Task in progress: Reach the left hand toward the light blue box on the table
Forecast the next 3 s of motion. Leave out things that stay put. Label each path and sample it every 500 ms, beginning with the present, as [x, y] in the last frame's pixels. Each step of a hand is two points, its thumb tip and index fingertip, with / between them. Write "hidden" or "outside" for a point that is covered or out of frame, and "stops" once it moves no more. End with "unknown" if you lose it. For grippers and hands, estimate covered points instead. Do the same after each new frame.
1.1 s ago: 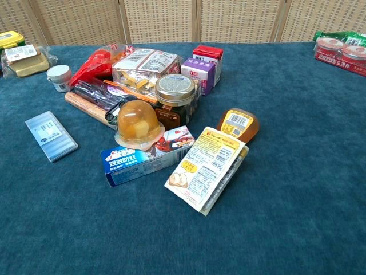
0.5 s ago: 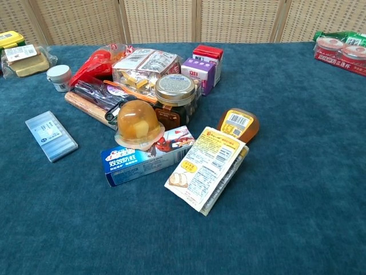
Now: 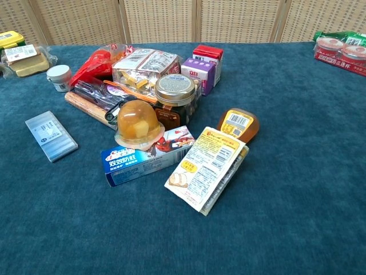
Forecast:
light blue flat plastic box: [51, 136] [51, 136] [51, 136] [51, 136] [40, 139] [21, 143] [21, 118]
left robot hand: [0, 123]/[14, 76] [0, 151]/[60, 101] [23, 170]/[82, 119] [29, 173]/[83, 129] [27, 171]/[70, 137] [23, 166]/[51, 139] [16, 131]/[31, 107]

